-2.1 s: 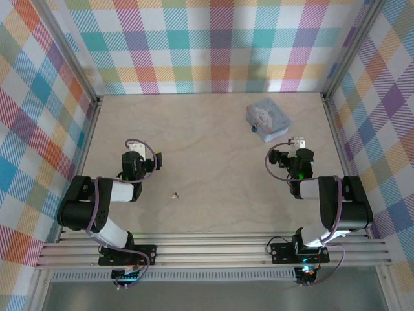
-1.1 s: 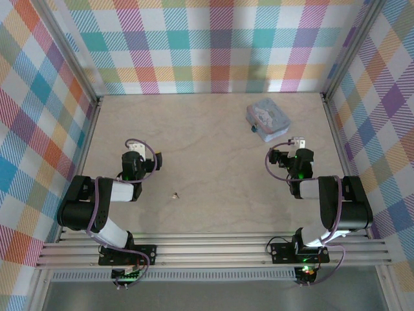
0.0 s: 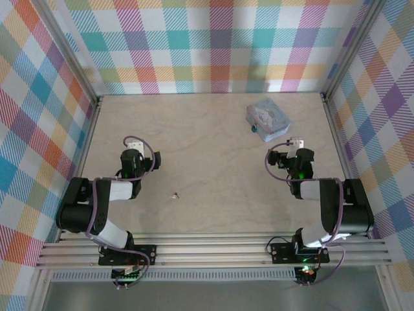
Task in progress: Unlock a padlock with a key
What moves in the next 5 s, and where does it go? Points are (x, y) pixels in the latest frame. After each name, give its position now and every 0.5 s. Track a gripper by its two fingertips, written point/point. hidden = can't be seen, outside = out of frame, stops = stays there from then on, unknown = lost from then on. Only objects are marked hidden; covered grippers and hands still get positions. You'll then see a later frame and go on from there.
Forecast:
light blue tin box: (268, 120) (268, 120) (267, 120) (266, 120) (252, 129) (216, 147) (207, 154) (207, 154) (209, 150) (212, 146) (212, 145)
small teal padlock: (254, 128) (254, 128) (254, 128) (253, 128) (244, 140) (214, 163) (206, 170) (206, 170) (209, 166) (213, 161) (212, 161)
robot's left gripper: (131, 151)/(154, 151) (123, 147)/(146, 143) (143, 163)/(160, 158) (163, 165)/(179, 161) (166, 162)/(181, 158) (168, 165)/(184, 161) (162, 172)/(178, 166) (174, 173)/(187, 167) (189, 159)/(197, 155) (190, 150)/(202, 145) (173, 155)/(188, 152)
robot's right gripper: (275, 148)/(297, 148) (270, 130)/(290, 131) (248, 109)/(269, 107) (242, 110)/(260, 106) (230, 122)/(244, 118) (195, 149)/(205, 143) (188, 157)/(199, 149) (225, 143)/(239, 144) (221, 147)/(231, 151) (221, 139)/(235, 144) (231, 148)/(246, 152)

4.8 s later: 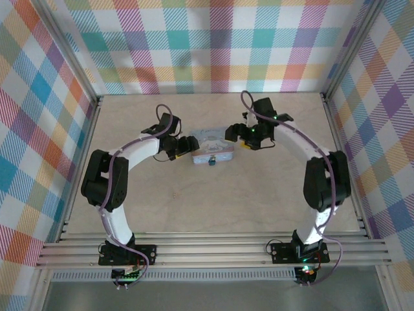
small metal keys on a ring: (175, 196) (175, 196) (175, 196) (175, 196) (175, 196) (175, 196) (175, 196) (176, 195) (181, 192) (187, 188) (191, 182)
robot's left gripper: (182, 151)/(197, 147) (159, 175)/(173, 171) (163, 195)/(172, 192) (170, 193)/(177, 191) (174, 195)/(176, 194) (170, 192)/(178, 190) (177, 190)/(180, 189) (180, 188)/(180, 188) (183, 184)/(183, 184) (187, 182)/(187, 181) (197, 170)/(197, 170)
robot's right gripper: (227, 139)/(242, 143) (226, 166)/(241, 168) (214, 166)/(229, 166) (213, 167)/(228, 167) (216, 171)/(230, 171) (221, 183)/(235, 183) (217, 185)/(231, 185) (214, 184)/(227, 185) (208, 181)/(219, 185) (211, 186)/(217, 187) (209, 182)/(215, 176)

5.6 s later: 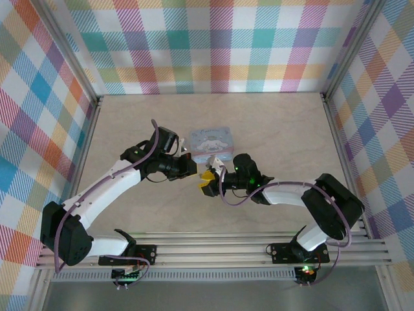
small metal keys on a ring: (197, 176) (199, 176) (199, 176) hidden (211, 186) (213, 188) (205, 180) (207, 170) (209, 164) stops
robot's left gripper: (198, 170)/(198, 170) (199, 170)/(199, 170) (199, 171)/(199, 171) (197, 169)/(203, 170) (207, 173)/(212, 180) (213, 182)/(215, 185) (205, 177)/(205, 177) (203, 161)/(203, 161) (206, 160)/(206, 160) stops
robot's right gripper: (198, 184)/(201, 176) (198, 178)/(199, 177) (200, 178)/(200, 178) (205, 186)/(205, 185) (211, 192)/(211, 192) (212, 191)/(212, 191) (217, 182)/(219, 176) (217, 163)/(222, 160) (212, 157)/(215, 156) (211, 159)/(212, 158) (212, 160)/(212, 160)

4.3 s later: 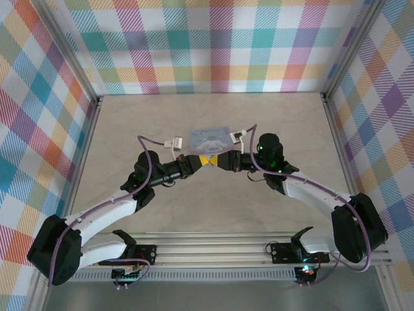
small metal keys on a ring: (210, 163) (210, 163) (210, 166) (217, 171) (222, 177) (221, 185) (222, 187) (223, 189) (223, 186) (223, 183) (223, 177)
robot's left gripper: (206, 158)/(207, 158) (207, 157)/(207, 157) (206, 160)/(207, 160) (187, 163)/(198, 166) (194, 174)/(203, 182) (212, 179)/(217, 190) (216, 181)/(219, 189) (223, 185)/(223, 187) (223, 185)/(223, 185) (221, 181)/(221, 181) (222, 174)/(222, 175)
robot's right gripper: (211, 158)/(213, 157) (211, 158)/(211, 158) (213, 162)/(214, 161) (221, 163)/(221, 162) (228, 175)/(228, 175) (226, 181)/(226, 181) (226, 186)/(226, 185) (225, 186)/(225, 186) (224, 187)/(225, 179) (221, 172)/(224, 167) (219, 168)/(221, 165)

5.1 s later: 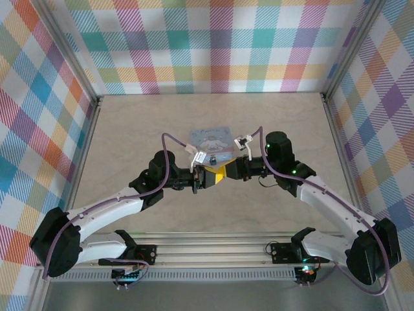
small metal keys on a ring: (223, 176) (223, 174) (220, 170) (220, 174) (221, 176) (215, 175) (195, 185) (190, 190) (187, 193) stops
robot's left gripper: (222, 173)/(222, 173) (221, 171)/(221, 171) (214, 168)/(217, 174) (219, 169)/(221, 172) (220, 171)/(221, 171) (213, 172)/(213, 172) (194, 185)/(194, 185) (186, 192)/(186, 192) stops
robot's right gripper: (219, 168)/(221, 166) (220, 167)/(220, 166) (221, 163)/(221, 163) (220, 166)/(220, 166) (221, 165)/(221, 165) (221, 161)/(225, 158) (216, 167)/(225, 165) (214, 163)/(225, 161) (212, 159)/(224, 158) stops

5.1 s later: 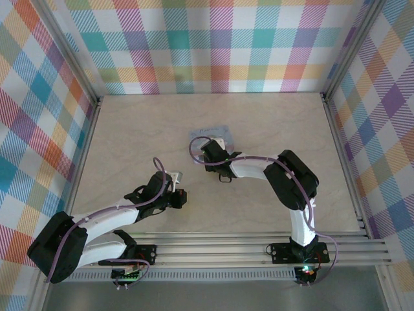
light blue tin box: (212, 144) (210, 143) (210, 143) (210, 143) (212, 151) (209, 154) (208, 153) (220, 153) (229, 150) stops
small metal keys on a ring: (188, 194) (188, 195) (187, 195) (186, 192) (186, 192) (190, 192) (199, 187) (207, 180) (219, 173) (220, 168) (221, 166)
robot's left gripper: (186, 193)/(186, 193) (186, 194)/(186, 194) (185, 194)/(185, 194) (184, 192)/(184, 192) (184, 193)/(184, 193) (187, 193)/(187, 193) (198, 187)/(198, 187) (205, 181)/(205, 181) (217, 174)/(217, 174) (218, 170)/(218, 170) (219, 166)/(219, 166)
robot's right gripper: (210, 160)/(222, 158) (207, 159)/(217, 157) (209, 159)/(214, 158) (210, 161)/(214, 160) (214, 167)/(218, 166) (214, 171)/(219, 170) (211, 164)/(215, 164) (218, 165)/(222, 166) (223, 160)/(228, 161) stops

